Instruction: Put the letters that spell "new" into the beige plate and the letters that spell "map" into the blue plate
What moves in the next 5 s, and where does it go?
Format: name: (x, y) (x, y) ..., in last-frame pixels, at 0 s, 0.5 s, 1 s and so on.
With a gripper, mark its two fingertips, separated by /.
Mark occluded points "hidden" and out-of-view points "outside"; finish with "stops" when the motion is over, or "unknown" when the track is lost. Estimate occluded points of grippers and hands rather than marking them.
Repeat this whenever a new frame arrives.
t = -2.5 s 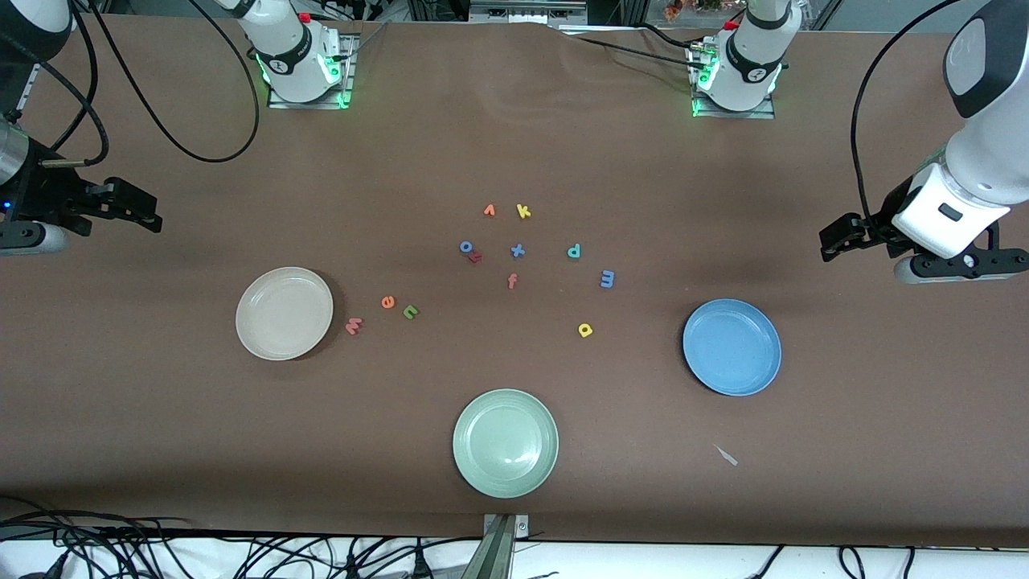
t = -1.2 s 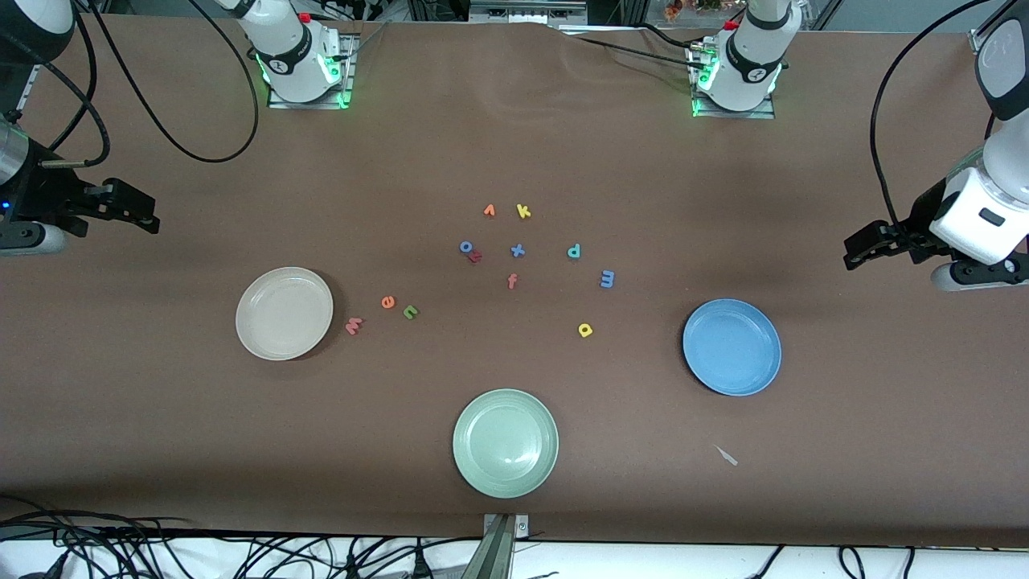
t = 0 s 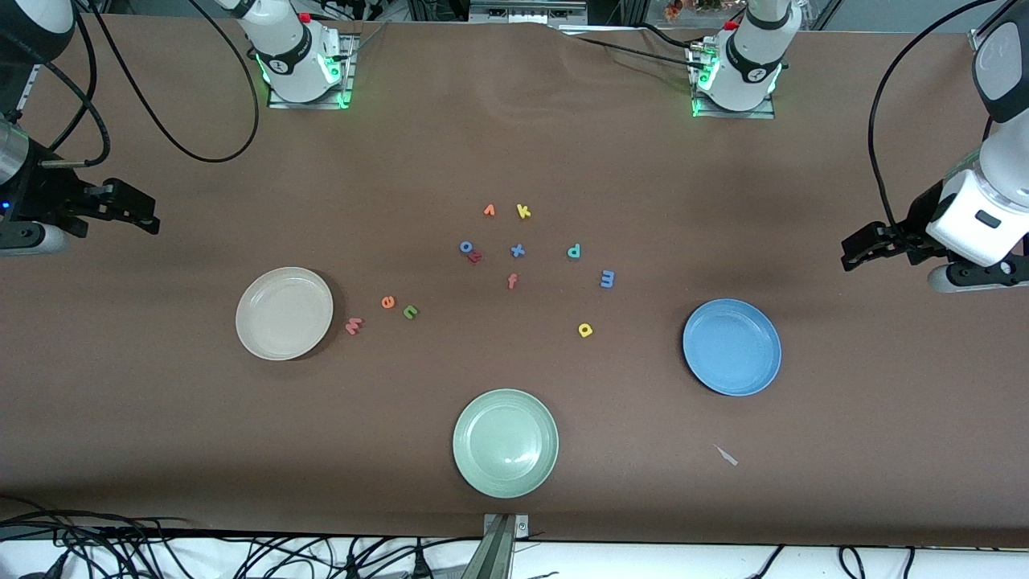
robot's right gripper: (89, 231)/(154, 228) (91, 238)/(156, 235) (98, 242)/(162, 238) (100, 244)/(164, 240) stops

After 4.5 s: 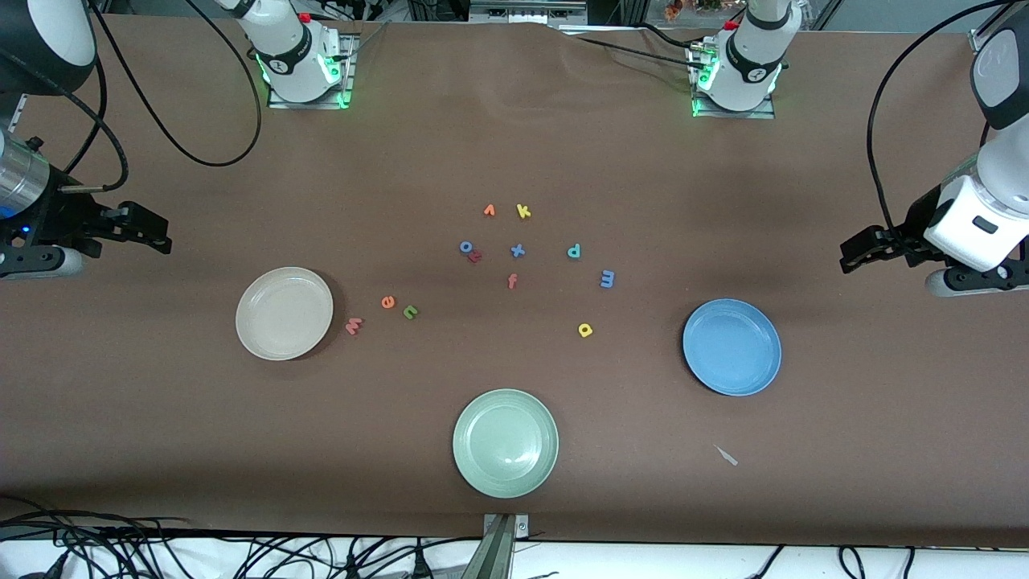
robot's left gripper: (844, 266)/(903, 259) (844, 266)/(903, 259) (844, 266)/(903, 259) (844, 266)/(904, 260) (845, 266)/(905, 260) (845, 266)/(905, 260) (846, 266)/(905, 260) (846, 266)/(905, 260) (845, 266)/(904, 260) (802, 268)/(860, 267) (716, 276)/(769, 283)

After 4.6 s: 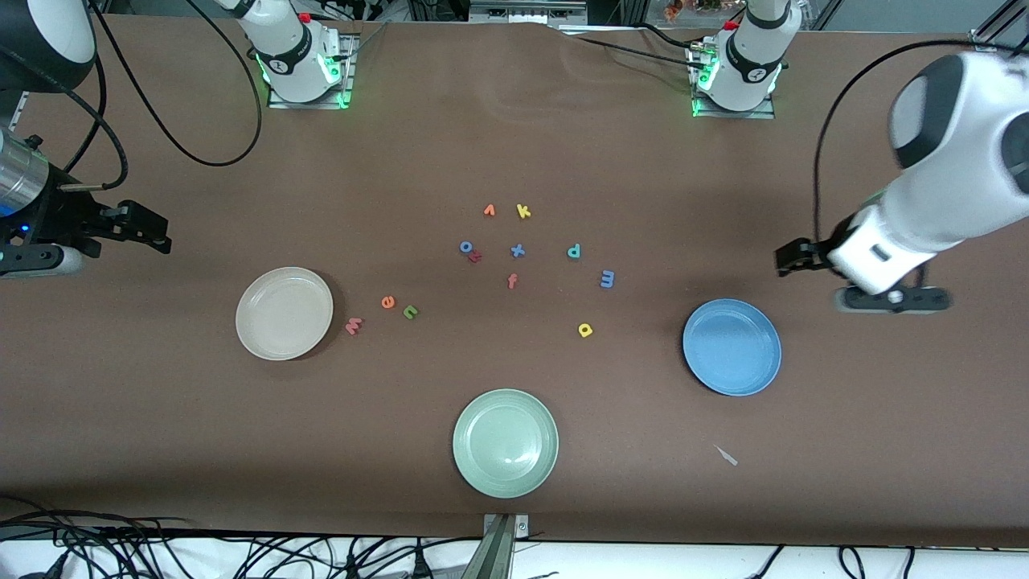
robot's left gripper: (778, 270)/(835, 271) (713, 276)/(766, 283) (718, 279)/(772, 286) (721, 280)/(775, 287) (727, 280)/(781, 287) (729, 280)/(784, 286) (728, 279)/(783, 285) (677, 268)/(729, 279) (600, 276)/(645, 284) (586, 276)/(626, 283) (593, 273)/(610, 277)

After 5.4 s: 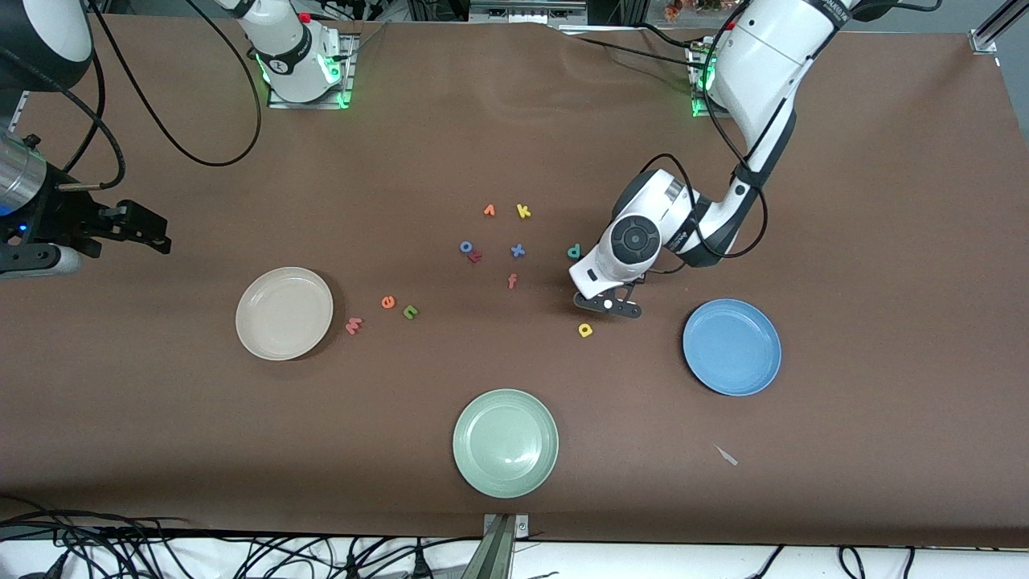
robot's left gripper: (597, 275)/(609, 278) (637, 284)/(650, 287) (723, 312)/(736, 317) (725, 332)/(741, 338) (696, 326)/(741, 344) (666, 323)/(712, 328) (613, 312)/(656, 305) (584, 322)/(620, 312) (564, 338)/(601, 324) (570, 336)/(602, 325) (574, 333)/(595, 326)
robot's right gripper: (102, 251)/(165, 247) (102, 251)/(165, 247) (103, 251)/(166, 247) (145, 257)/(206, 249) (221, 283)/(276, 274) (277, 309)/(328, 302) (303, 318)/(349, 314) (328, 333)/(371, 329) (333, 326)/(374, 322) (335, 321)/(375, 318) (335, 317)/(373, 314)

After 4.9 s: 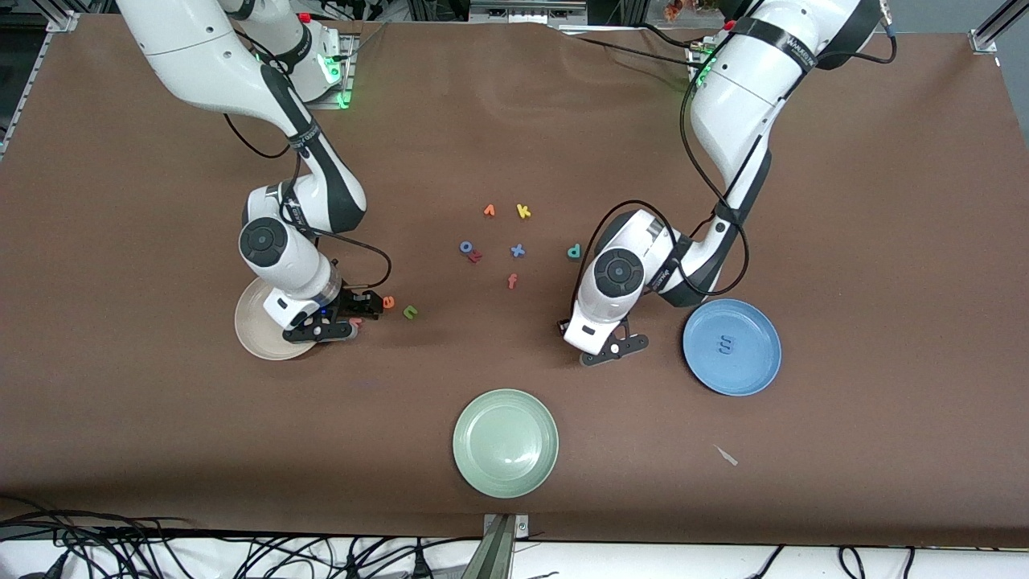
pink letter w: (354, 325) (354, 325) (354, 325) (354, 325) (353, 326) (351, 328) (349, 328) hidden hidden (264, 294) (264, 294)
robot's left gripper: (573, 333)/(596, 326) (581, 332)/(593, 328) (632, 331)/(645, 329) (702, 335)/(715, 337) (688, 334)/(711, 340) (628, 307)/(672, 316) (565, 257)/(607, 265) (553, 244)/(591, 250) (559, 247)/(588, 253) (566, 249)/(578, 251) (612, 254)/(626, 256)
robot's right gripper: (335, 318)/(374, 315) (335, 316)/(370, 313) (337, 318)/(370, 315) (334, 323)/(366, 321) (337, 326)/(367, 324) (342, 328)/(363, 326) (347, 329)/(359, 328) (307, 318)/(321, 316) (254, 301)/(279, 297) (326, 298)/(358, 298) (370, 299)/(401, 299)

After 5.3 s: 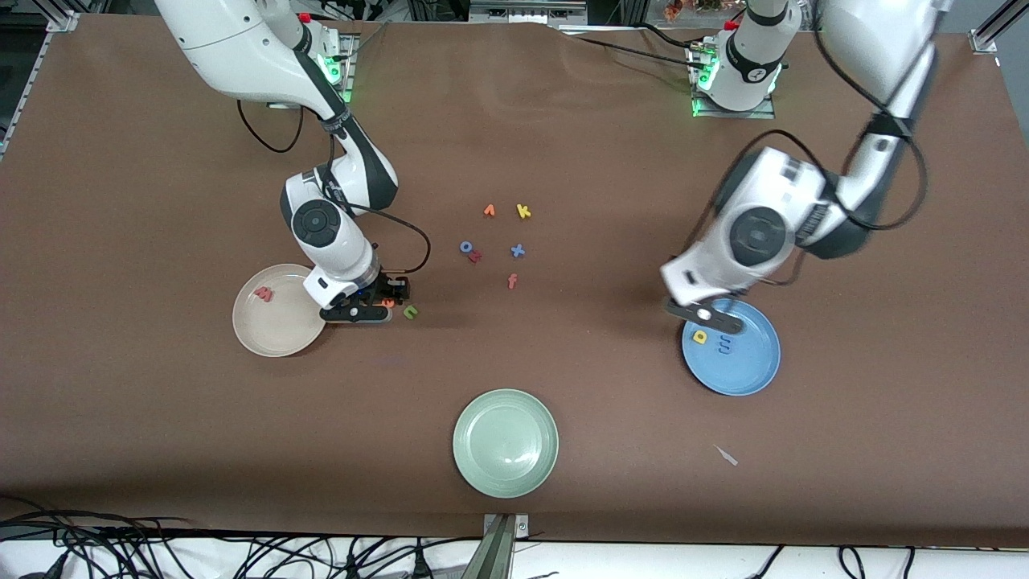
orange letter e: (388, 301) (388, 301) (356, 306) (280, 297) stops
green letter n: (410, 312) (410, 312) (410, 312) (410, 312) (410, 312) (410, 312) (410, 312) (410, 312) hidden hidden (304, 310)
robot's left gripper: (684, 279)/(698, 284) (751, 333)/(763, 338) (769, 353)/(810, 365) (795, 319)/(854, 332) (844, 237)/(909, 243) (835, 221)/(897, 227) (841, 222)/(903, 228) (844, 248)/(906, 252) (838, 253)/(898, 258) stops
robot's right gripper: (369, 300)/(399, 300) (373, 301)/(393, 301) (353, 306)/(366, 305) (266, 297)/(280, 295) (286, 297)/(321, 294) (370, 303)/(403, 306) (398, 308)/(429, 314) (402, 312)/(423, 315) (380, 316)/(393, 317) (285, 301)/(299, 300) (276, 297)/(310, 294)

